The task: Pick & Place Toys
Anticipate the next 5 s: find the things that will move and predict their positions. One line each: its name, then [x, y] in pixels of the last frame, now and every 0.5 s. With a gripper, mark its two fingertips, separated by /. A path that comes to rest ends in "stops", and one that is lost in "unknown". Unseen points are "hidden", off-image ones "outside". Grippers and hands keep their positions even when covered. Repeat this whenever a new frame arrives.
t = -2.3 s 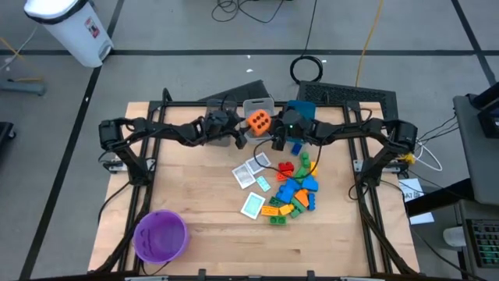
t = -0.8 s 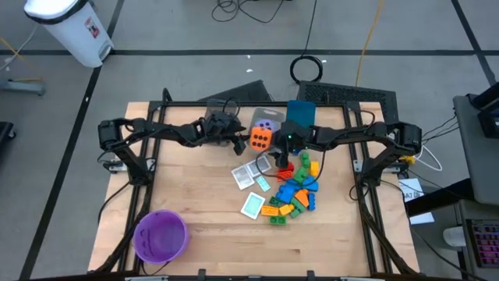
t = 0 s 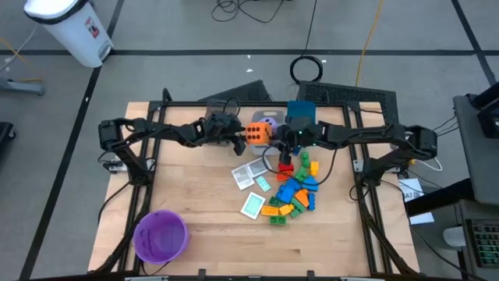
purple die: [267, 126] [271, 126] [271, 126] [270, 126] [270, 124] [269, 120] [269, 117] [269, 116] [269, 117] [267, 116] [265, 113]
robot's right gripper: [269, 144]/[270, 139] [268, 149]/[269, 145] [271, 144]/[272, 139] [274, 139]/[274, 139] [270, 127]/[270, 127] [272, 116]/[272, 116] [264, 130]/[264, 130] [267, 118]/[267, 118] [272, 124]/[272, 124] stops

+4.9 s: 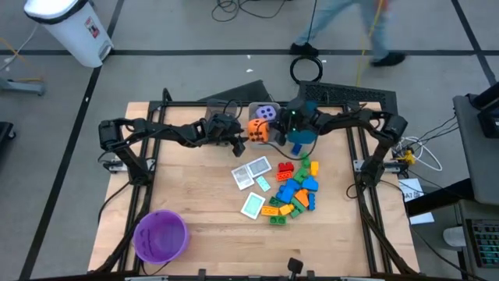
white card box: [243, 176] [243, 176] [243, 176] [243, 176] [243, 176] [243, 176] [243, 176] [241, 177] [236, 178] [232, 182] [227, 187]
robot's left gripper: [244, 131]/[249, 138] [243, 132]/[248, 139] [240, 125]/[244, 133] [226, 138]/[230, 145] [222, 146]/[227, 154] [227, 141]/[232, 148] [235, 158]/[236, 166] [238, 178]/[236, 194] [240, 183]/[240, 197] [217, 189]/[219, 200] [211, 182]/[219, 191]
robot's right gripper: [271, 125]/[271, 125] [264, 111]/[264, 111] [266, 117]/[266, 117] [266, 138]/[266, 138] [263, 151]/[263, 151] [267, 160]/[267, 160] [284, 159]/[284, 159] [296, 162]/[295, 153] stops

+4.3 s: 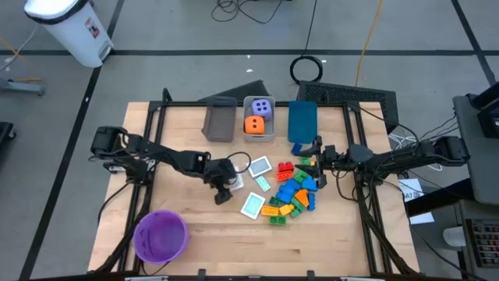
white card box: [234, 180] [229, 185] [223, 190] [219, 194] stops
robot's left gripper: [225, 188]/[227, 199] [211, 181]/[218, 190] [214, 181]/[224, 190] [215, 182]/[225, 192] [213, 182]/[226, 192] [215, 186]/[229, 196] [212, 182]/[227, 191] [210, 185]/[225, 193] [212, 187]/[226, 195] stops

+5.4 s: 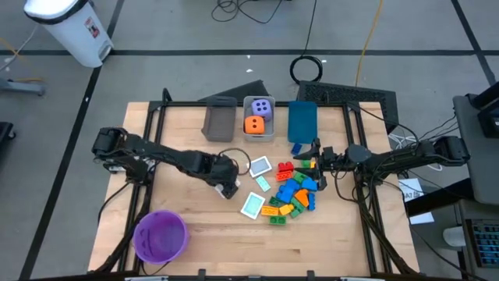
white card box: [226, 185] [227, 185] [229, 185] [228, 179] [226, 164] [224, 149] [222, 138] [221, 128] stops
robot's left gripper: [220, 175]/[232, 186] [222, 165]/[230, 173] [223, 177]/[233, 192] [222, 178]/[230, 193] [225, 174]/[232, 186] [218, 146]/[229, 155] [212, 115]/[224, 121] [213, 117]/[226, 124] [215, 107]/[228, 116] [229, 121]/[240, 135] [237, 152]/[242, 168]
robot's right gripper: [294, 168]/[293, 158] [294, 168]/[293, 158] [294, 168]/[293, 158] [294, 168]/[293, 158] [294, 168]/[293, 158] [294, 168]/[293, 158] [294, 168]/[293, 159] [294, 168]/[293, 158] [294, 168]/[293, 158] [290, 162]/[288, 152] [283, 165]/[282, 150]

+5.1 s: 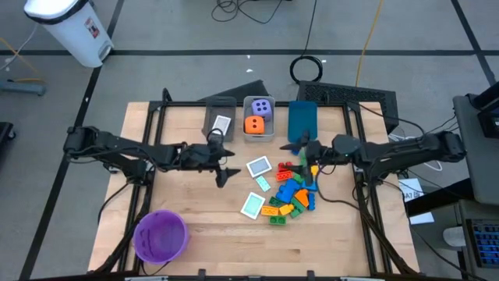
robot's left gripper: [235, 154]/[241, 170] [250, 157]/[257, 173] [259, 157]/[265, 173] [257, 157]/[263, 172] [251, 154]/[259, 168] [249, 152]/[259, 165] [251, 156]/[262, 168] [236, 157]/[246, 171] [247, 154]/[252, 170] [249, 155]/[254, 171] [248, 158]/[253, 173]

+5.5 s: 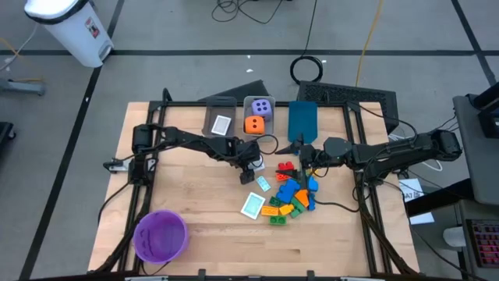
white card box: [253, 162] [241, 141] [228, 120] [221, 120] hidden hidden [213, 116] stops
teal and white card box: [253, 205] [253, 205] [253, 205] [253, 205] [253, 205] [253, 205] [253, 205] [253, 205] [252, 205] [237, 190] [236, 188]
robot's left gripper: [248, 159]/[252, 173] [244, 150]/[250, 164] [220, 115]/[230, 127] [210, 110]/[224, 118] [211, 109]/[224, 118] [226, 119]/[237, 131] [250, 182]/[249, 201] [258, 195]/[258, 208] [248, 202]/[248, 204] [233, 182]/[235, 189] [226, 174]/[234, 189]
robot's right gripper: [276, 170]/[275, 153] [279, 168]/[278, 152] [281, 169]/[280, 152] [281, 169]/[280, 152] [281, 169]/[280, 153] [281, 169]/[280, 153] [280, 171]/[280, 155] [281, 173]/[280, 157] [282, 182]/[280, 167] stops

